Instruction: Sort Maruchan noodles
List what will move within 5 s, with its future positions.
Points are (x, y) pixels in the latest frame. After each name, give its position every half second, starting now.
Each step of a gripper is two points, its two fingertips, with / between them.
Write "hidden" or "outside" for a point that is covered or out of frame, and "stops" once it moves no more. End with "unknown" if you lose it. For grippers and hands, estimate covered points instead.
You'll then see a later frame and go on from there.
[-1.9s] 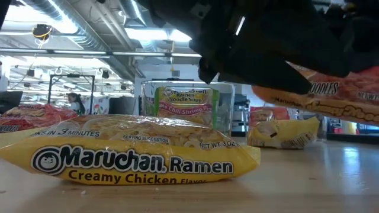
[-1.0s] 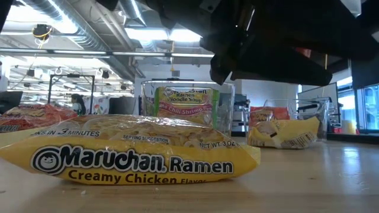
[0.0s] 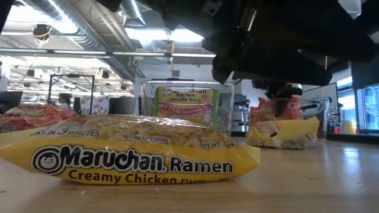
orange Saucy Noods packet: (277, 115) (274, 119) (273, 122) stops
orange Saucy Noods packet: (34, 121) (34, 121) (34, 121) (34, 121) (34, 121) (34, 121) (34, 121) (34, 121) (34, 122) (35, 125) (44, 124)
robot's left gripper: (334, 78)/(377, 56) (334, 78)/(377, 56) (334, 79)/(378, 56) (332, 80)/(376, 56) (333, 61)/outside (191, 36)/(209, 13) (80, 51)/(95, 52) (45, 82)/(50, 87) (36, 101)/(37, 101) (54, 123)/(58, 118) (60, 127)/(61, 126)
robot's right gripper: (276, 116)/(273, 114) (271, 118)/(267, 115) (270, 112)/(266, 107) (267, 91)/(263, 85) (306, 31)/(288, 40) outside/(332, 30) (371, 38)/(324, 47) outside/(325, 58) (355, 60)/(310, 63) (326, 62)/(292, 68) (324, 68)/(291, 72)

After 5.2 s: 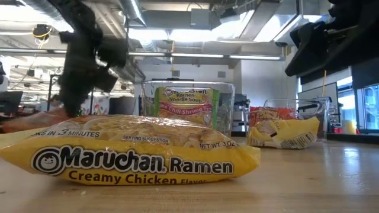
orange Saucy Noods packet: (50, 123) (96, 84) (141, 51) (207, 33) (300, 64) (320, 79) (322, 76) (323, 70) (316, 59) (298, 52) (290, 75)
robot's left gripper: (71, 121)/(71, 121) (101, 66)/(101, 66) (111, 2)/(111, 2) outside (294, 37)/(294, 37) (309, 38)/(309, 38) (308, 40)/(308, 40) (310, 37)/(321, 31) (270, 12)/(280, 2) (290, 49)/(302, 40) (293, 47)/(305, 38)
robot's right gripper: (323, 69)/(291, 73) (349, 74)/(314, 78) outside/(353, 68) outside outside/(350, 28) (347, 9)/(305, 53) (326, 55)/(299, 83) (315, 66)/(304, 74) (314, 42)/(307, 48) (295, 44)/(294, 45) (284, 75)/(284, 74)

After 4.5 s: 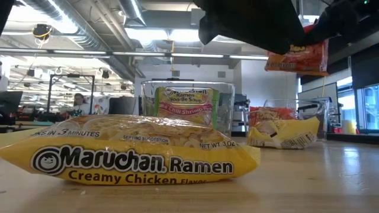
orange Saucy Noods packet: (298, 52) (290, 75) (283, 98) (277, 116) (277, 119) (279, 119) (281, 118) stops
robot's left gripper: (290, 49)/(302, 40) (293, 47)/(305, 38) (293, 46)/(305, 37) (294, 46)/(305, 37) (295, 46)/(306, 35) (295, 46)/(306, 36) (296, 44)/(308, 34) (296, 44)/(308, 35) (255, 30)/(262, 21) (156, 44)/(159, 43) (110, 75)/(114, 77)
robot's right gripper: (295, 44)/(294, 45) (284, 75)/(284, 74) (279, 104)/(280, 104) (273, 113)/(273, 112) (276, 115)/(277, 113) (278, 107)/(280, 104) (282, 109)/(284, 107) (279, 88)/(283, 88) (268, 33)/(266, 42) (278, 48)/(270, 56) (265, 73)/(256, 74)

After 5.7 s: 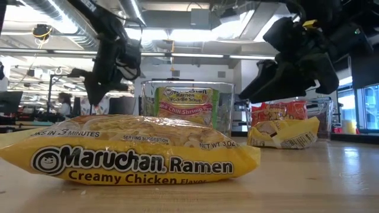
robot's left gripper: (93, 104)/(95, 105) (126, 104)/(127, 104) (132, 114)/(135, 114) (122, 120)/(126, 121) (120, 109)/(124, 109) (112, 110)/(116, 111) (112, 118)/(121, 120) (114, 114)/(122, 116) (98, 109)/(102, 110) (92, 112)/(92, 112) (101, 112)/(101, 112)

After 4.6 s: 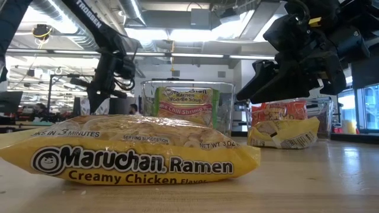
clear plastic bin: hidden hidden (1, 74) (2, 86) (3, 89) (3, 89) (3, 89) (4, 91) (7, 98) stops
robot's left gripper: (93, 112)/(93, 112) (99, 115)/(99, 115) (98, 125)/(98, 125) (112, 126)/(113, 126) (122, 104)/(122, 104) (132, 104)/(133, 104) (129, 120)/(130, 120) (109, 126)/(110, 126) (105, 122)/(106, 122) (99, 126)/(100, 126) (97, 131)/(99, 132)
robot's right gripper: (248, 102)/(239, 98) (244, 113)/(236, 109) (241, 115)/(233, 112) (242, 115)/(233, 112) (242, 115)/(233, 112) (244, 115)/(235, 113) stops

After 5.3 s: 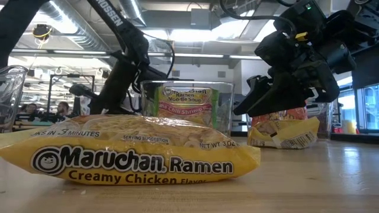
red noodle packet: hidden hidden hidden hidden hidden hidden hidden hidden (106, 98) (119, 80) (132, 62)
green chili shrimp ramen packet: (186, 111) (186, 111) (184, 111) (184, 111) (184, 111) (184, 111) (184, 111) (184, 111) (183, 111) (178, 112) (174, 112)
clear plastic bin: (188, 112) (188, 112) (186, 112) (185, 112) (185, 112) (185, 112) (185, 112) (185, 112) (183, 112) (176, 112) (169, 112)
robot's left gripper: (94, 133)/(95, 133) (109, 90)/(110, 90) (113, 97)/(114, 97) (90, 111)/(95, 111) (101, 113)/(110, 113) (91, 125)/(101, 129) (92, 129)/(97, 131) (101, 119)/(101, 119) (113, 81)/(113, 81) (116, 58)/(116, 58) (140, 33)/(140, 33)
robot's right gripper: (246, 115)/(236, 113) (246, 114)/(236, 113) (240, 114)/(233, 111) (232, 113)/(228, 112) (231, 121)/(226, 119) (232, 121)/(227, 120) (233, 121)/(227, 120) (233, 121)/(227, 120) (231, 115)/(226, 115) (208, 82)/(204, 90) (189, 49)/(188, 66)

